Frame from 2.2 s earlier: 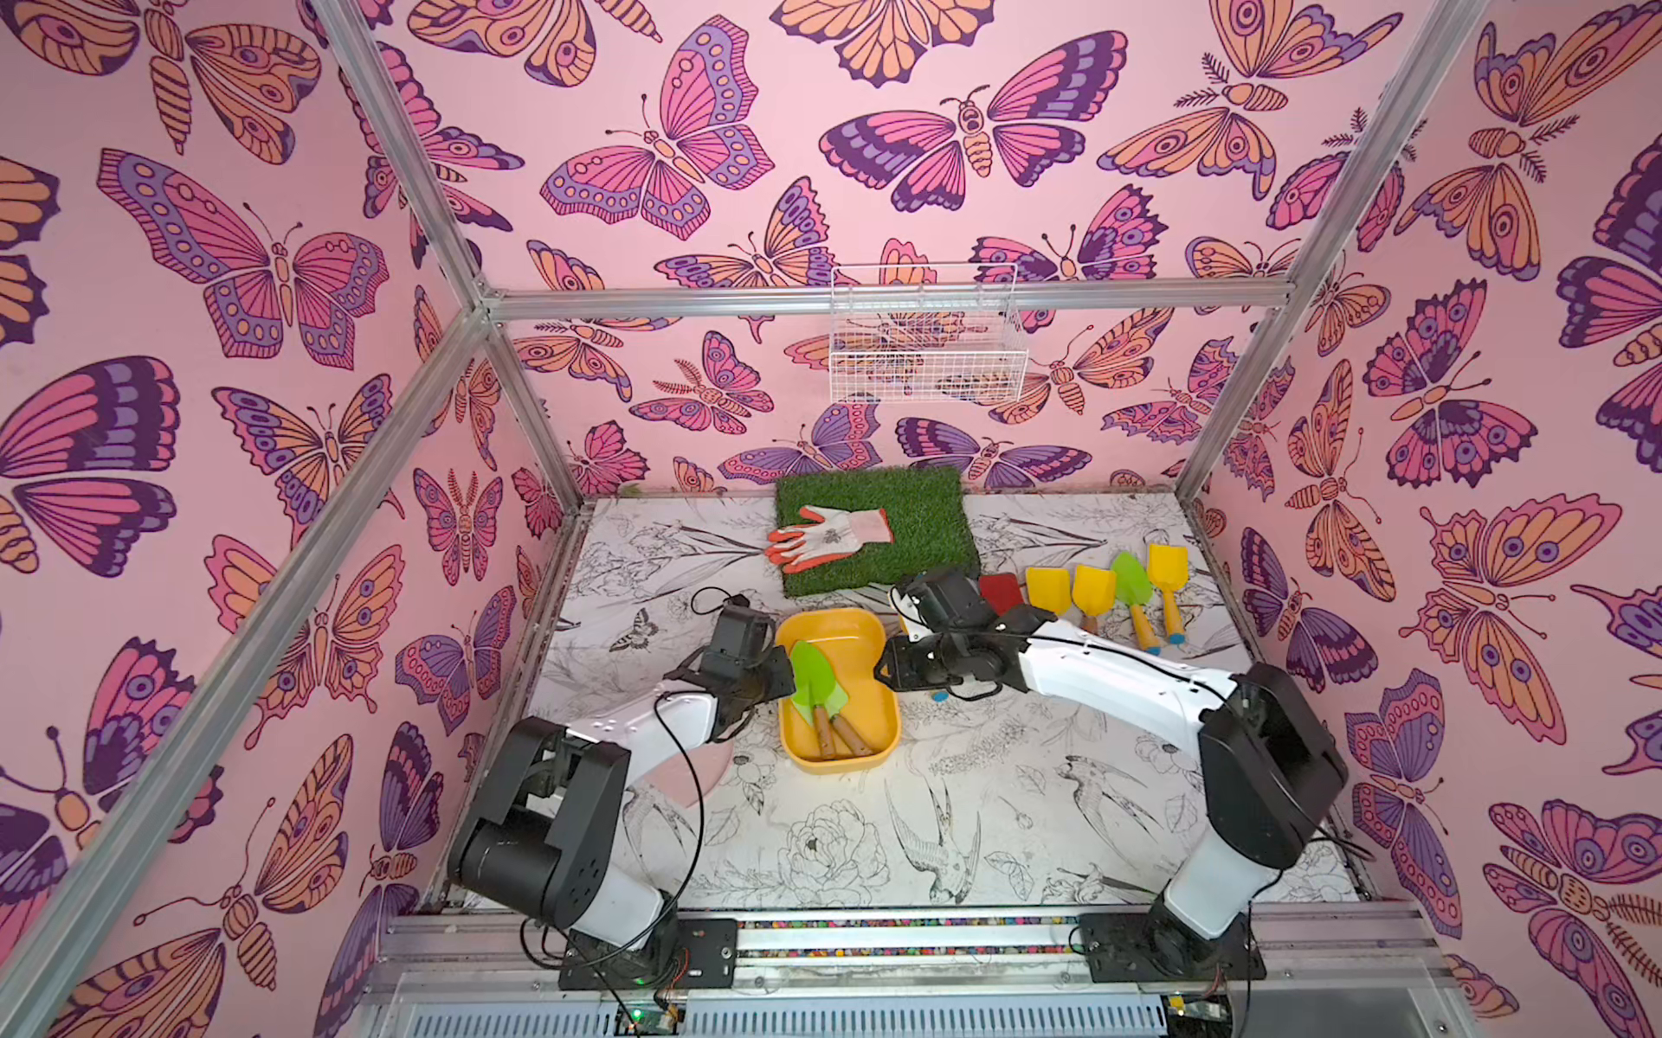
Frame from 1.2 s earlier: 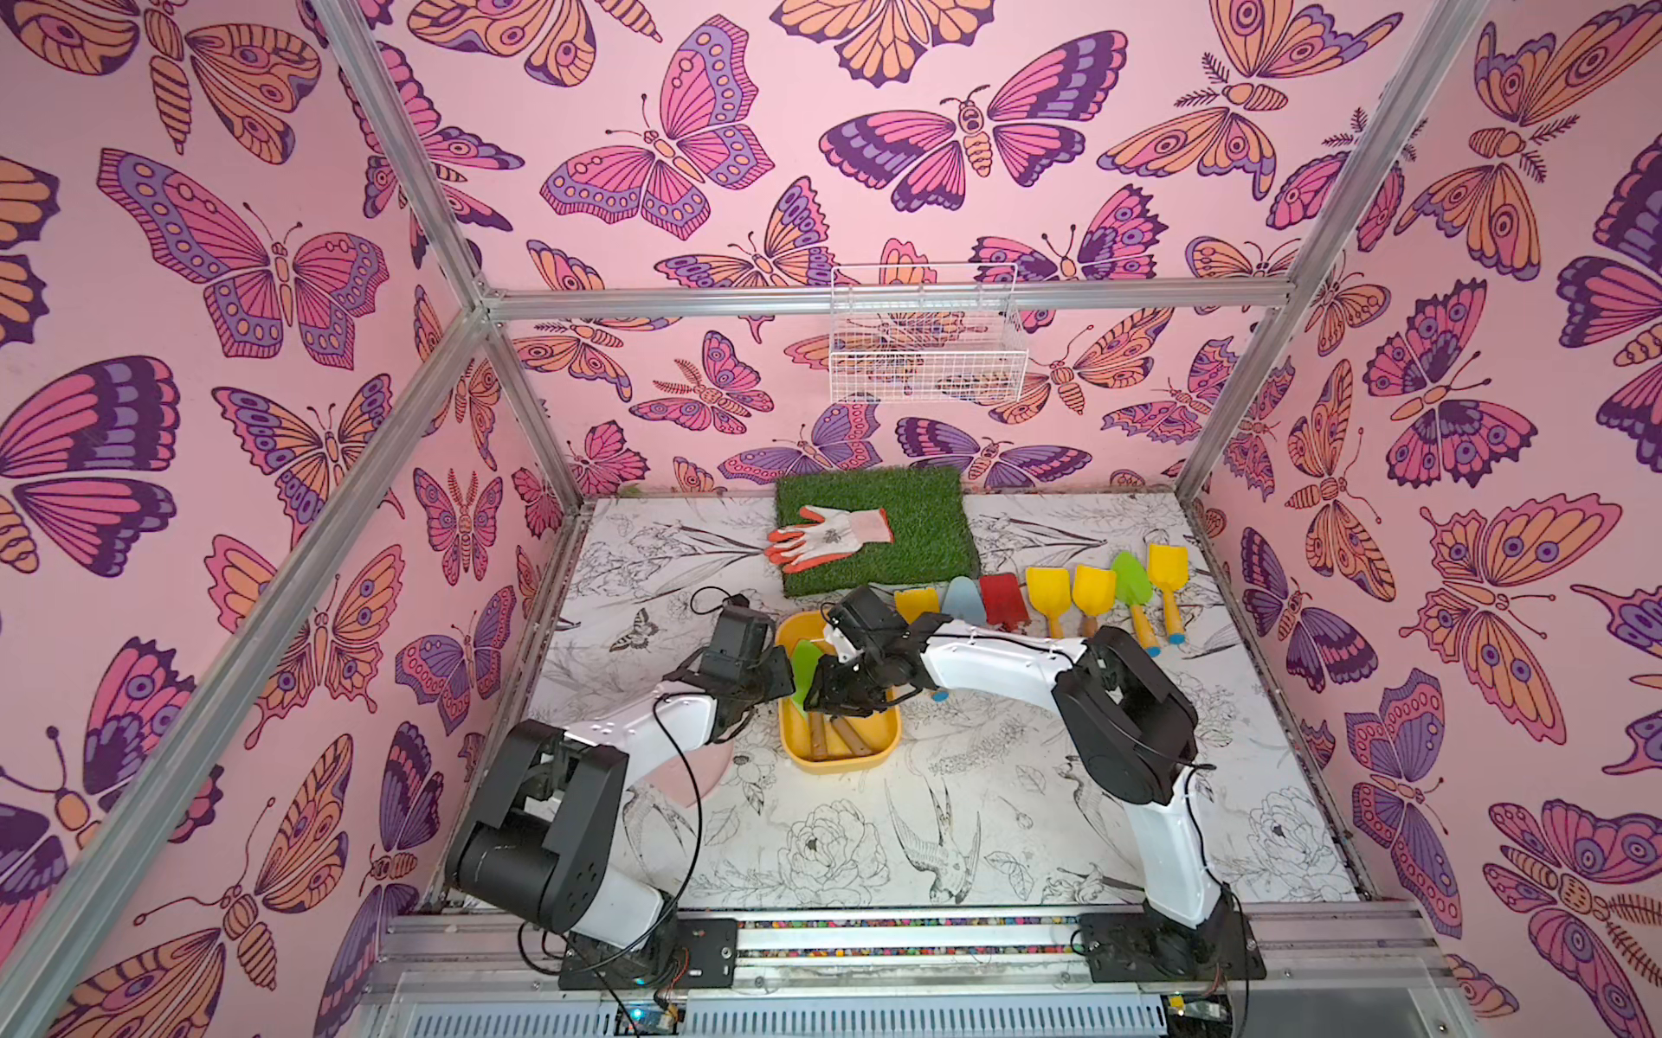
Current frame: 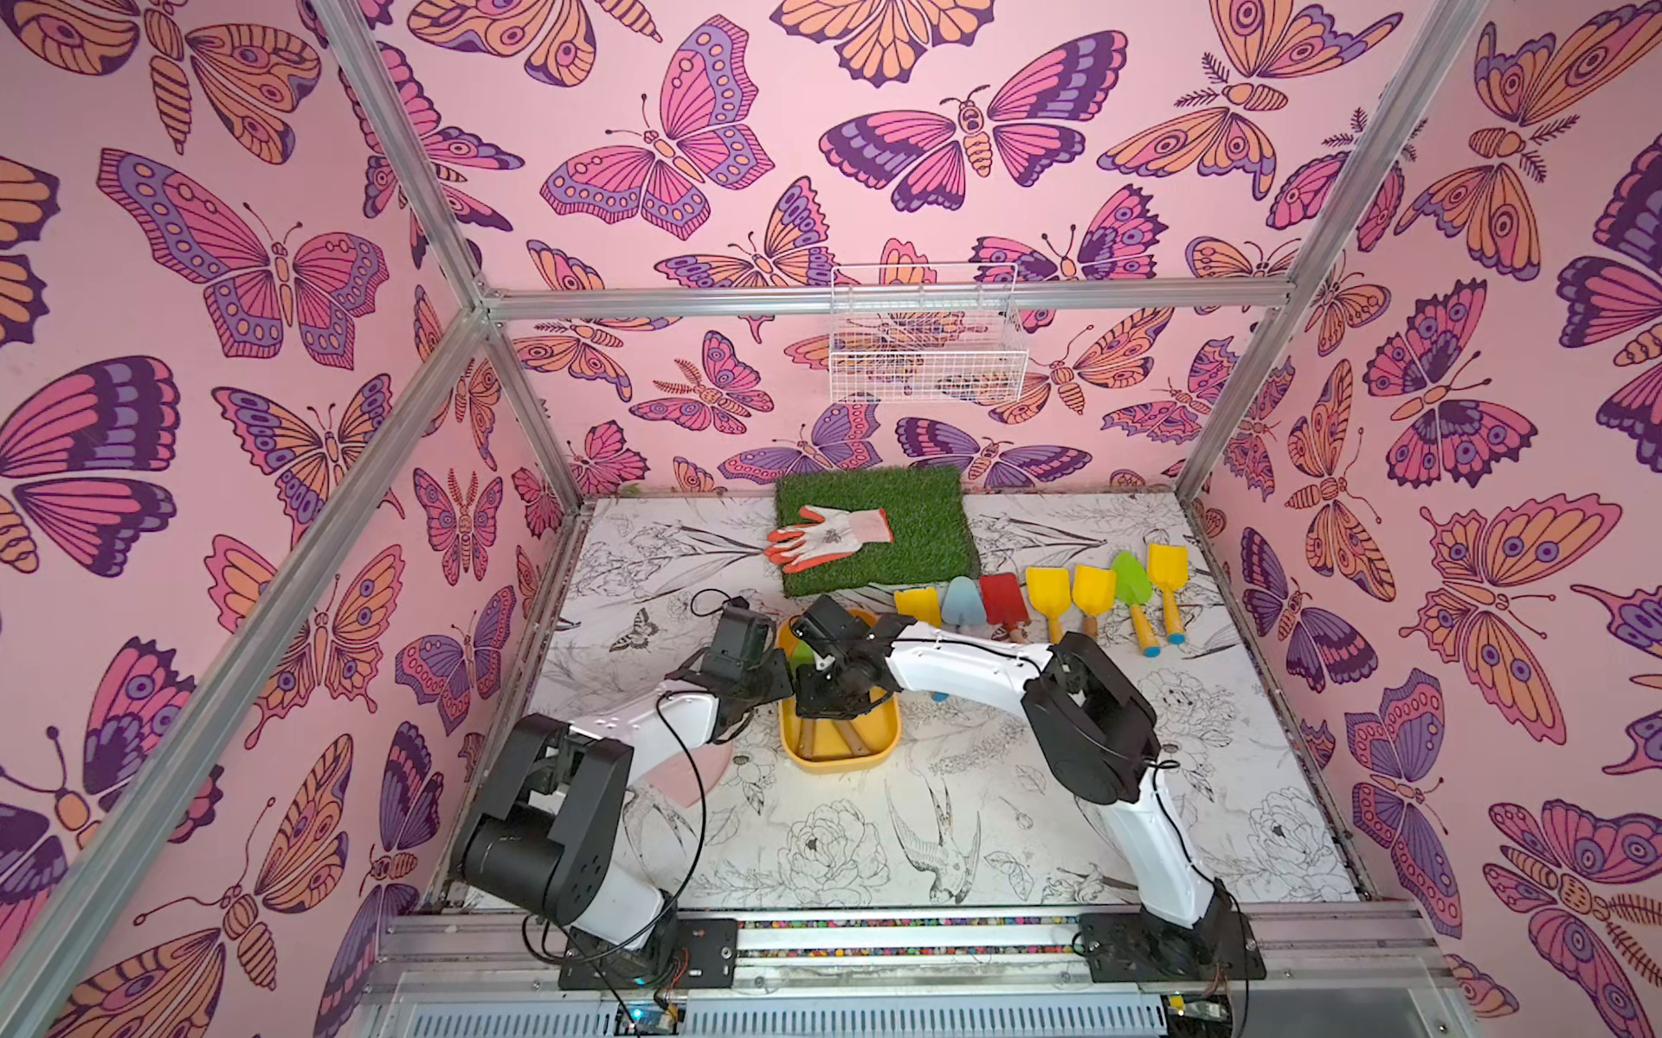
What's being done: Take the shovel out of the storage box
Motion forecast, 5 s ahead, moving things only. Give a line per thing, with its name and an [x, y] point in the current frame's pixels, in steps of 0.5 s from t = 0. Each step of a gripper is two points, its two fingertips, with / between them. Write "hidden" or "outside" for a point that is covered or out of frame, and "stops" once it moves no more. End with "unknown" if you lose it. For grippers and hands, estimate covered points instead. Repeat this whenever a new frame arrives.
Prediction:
bright green shovel with wooden handle: [805, 695] [805, 695] [821, 695] [839, 686] [876, 680] [916, 674] [952, 672] [967, 717] [973, 762] [961, 773] [959, 774]
robot's right gripper: [796, 713]/[816, 713] [799, 711]/[812, 712] [815, 719]/[828, 720] [834, 706]/[847, 708] [865, 692]/[877, 695] [905, 694]/[916, 698] [946, 686]/[956, 691] [962, 736]/[973, 740] [967, 787]/[979, 790] [954, 790]/[965, 795] [953, 789]/[975, 798]

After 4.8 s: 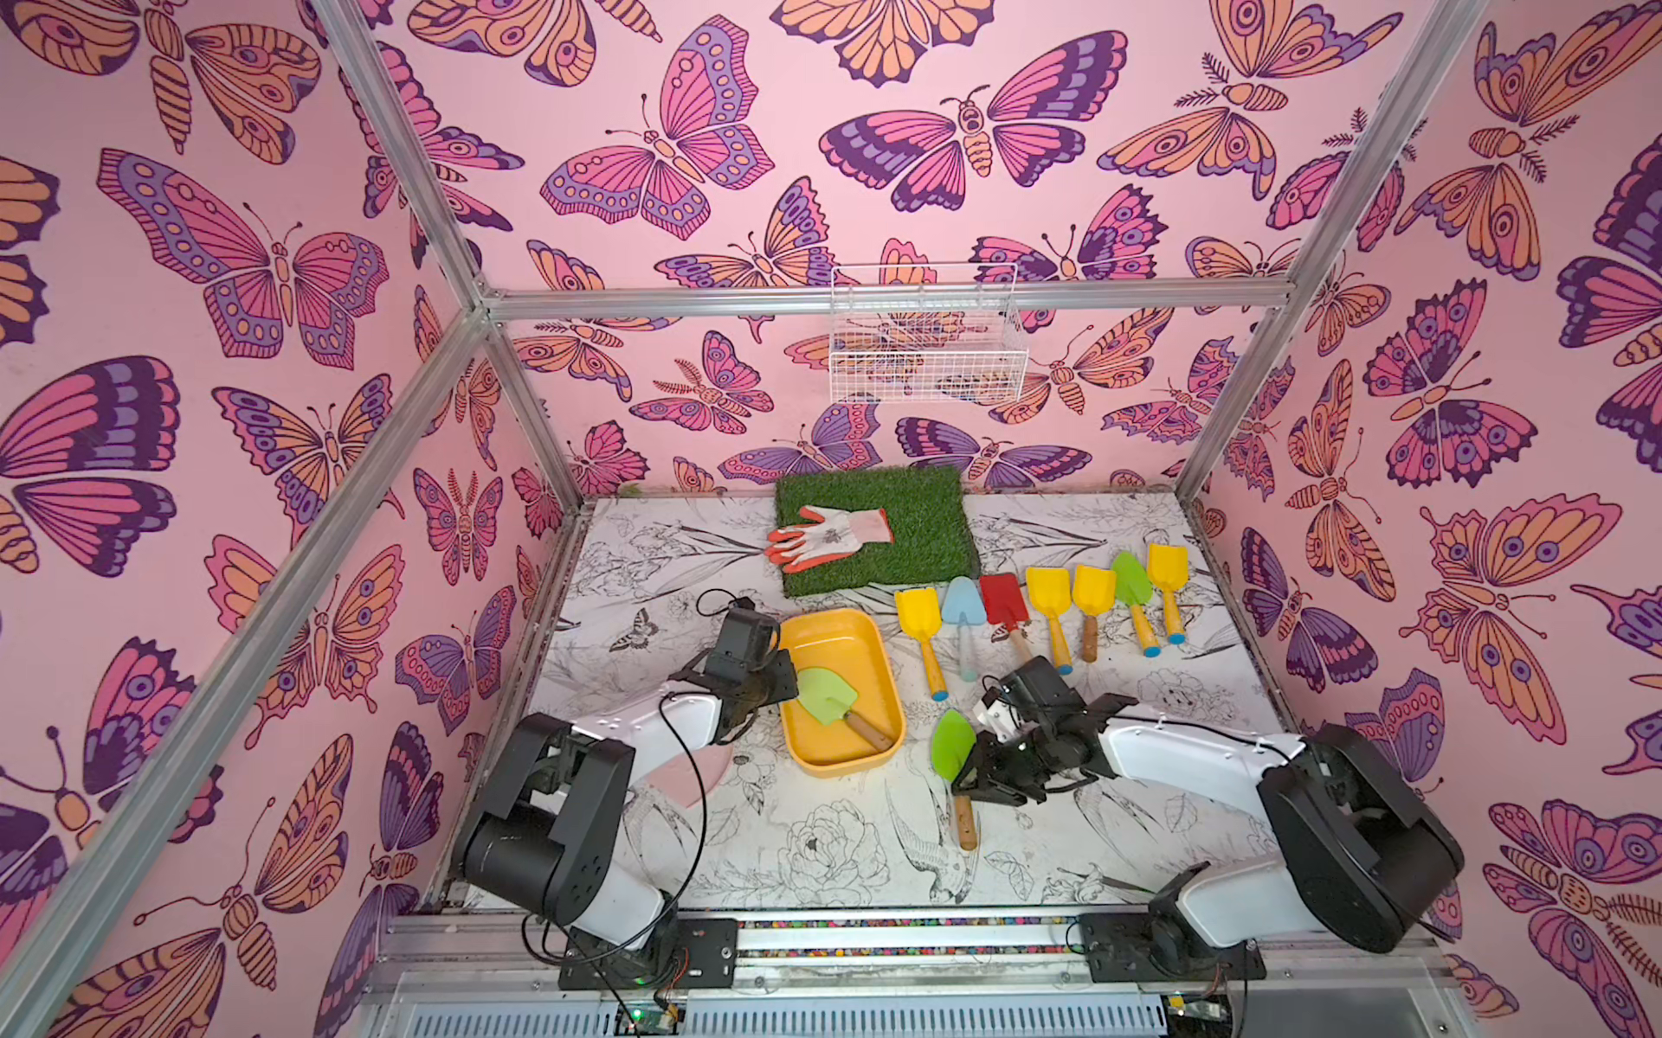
pale green shovel with wooden handle: [839, 708] [839, 708] [839, 708] [839, 708] [839, 708] [839, 708] [839, 705] [840, 700] [841, 694] [876, 696] [956, 721]
robot's right gripper: [953, 791]/[966, 796] [961, 761]/[979, 766] [932, 712]/[953, 712] [862, 707]/[888, 703] [842, 708]/[870, 700] [840, 715]/[863, 706] [839, 727]/[855, 720] [842, 726]/[855, 721] [841, 711]/[854, 707] [866, 703]/[880, 702] [952, 737]/[966, 738]

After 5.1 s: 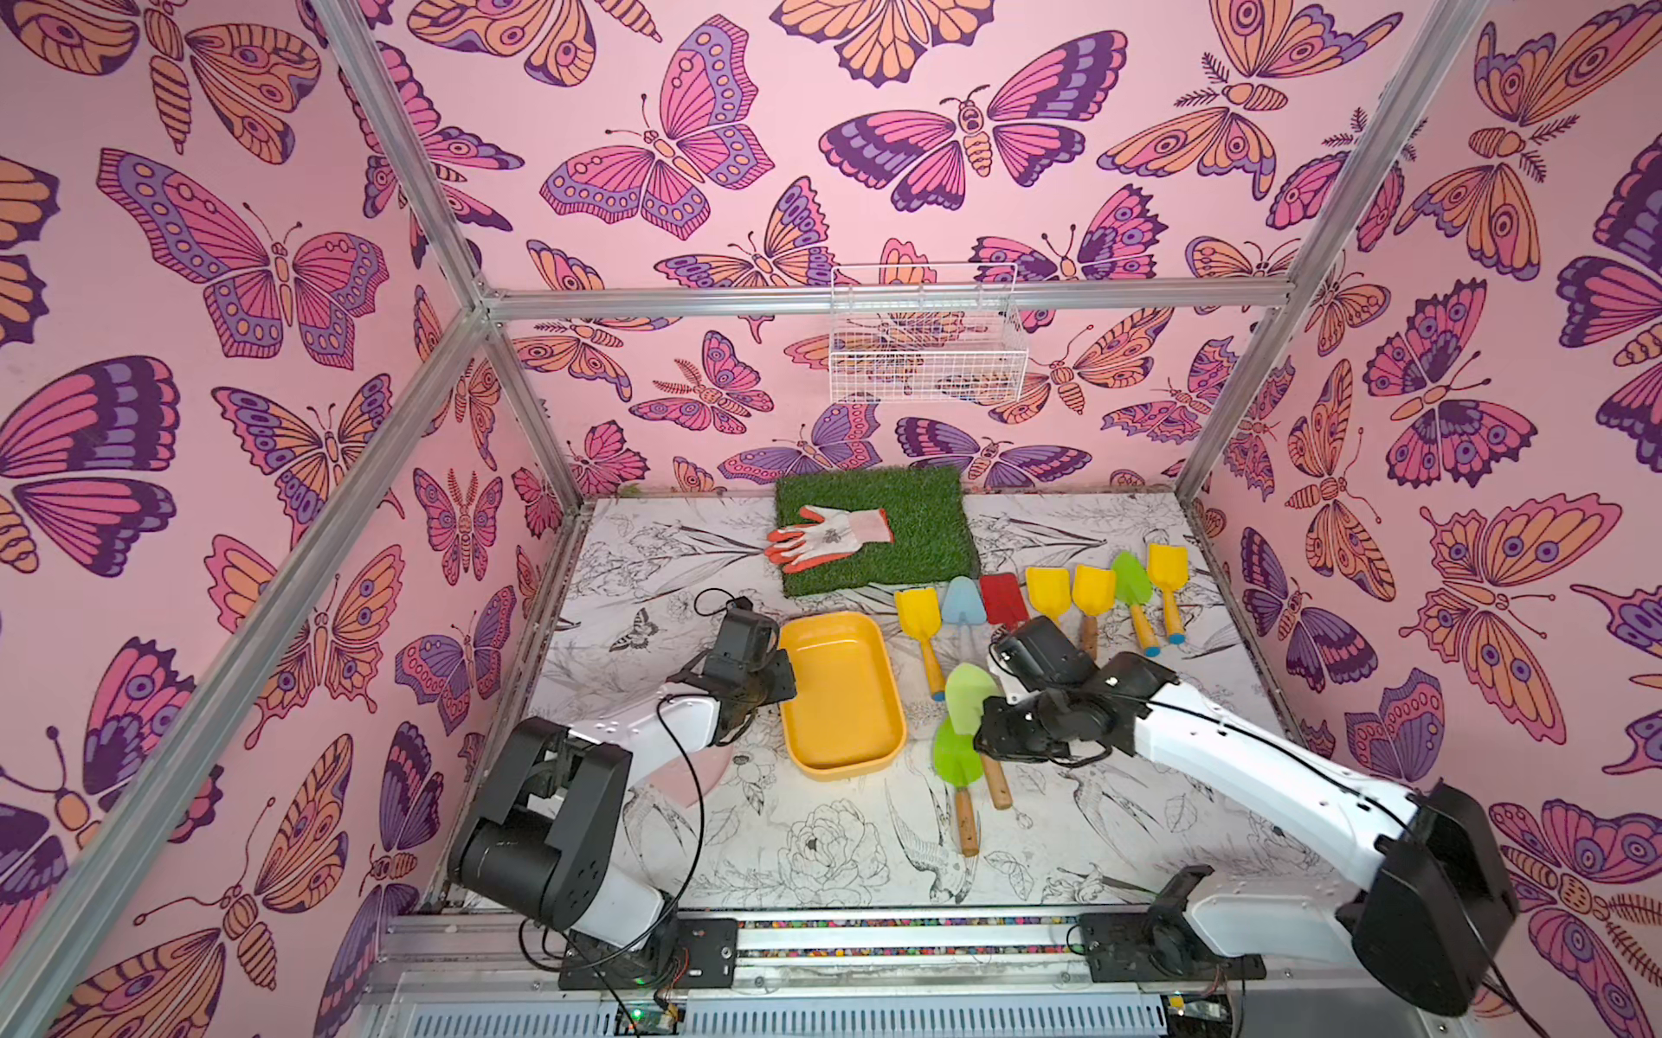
pale green shovel with wooden handle: [979, 729] [1026, 766] [1016, 760] stops
robot's left gripper: [765, 676]/[790, 670] [765, 676]/[791, 670] [765, 676]/[790, 670] [765, 676]/[790, 670] [765, 676]/[790, 670] [761, 666]/[789, 661] [720, 634]/[783, 629] [628, 640]/[695, 627] [628, 649]/[693, 641] [641, 641]/[705, 636] [642, 646]/[705, 639]
robot's right gripper: [975, 746]/[989, 747] [1020, 782]/[1034, 785] [998, 770]/[1011, 775] [998, 762]/[1010, 768] [993, 764]/[1015, 773] [1002, 707]/[1029, 714] [1054, 631]/[1089, 641] [1111, 610]/[1173, 625] [1107, 635]/[1168, 648] [1094, 622]/[1156, 629] [1096, 622]/[1157, 629]

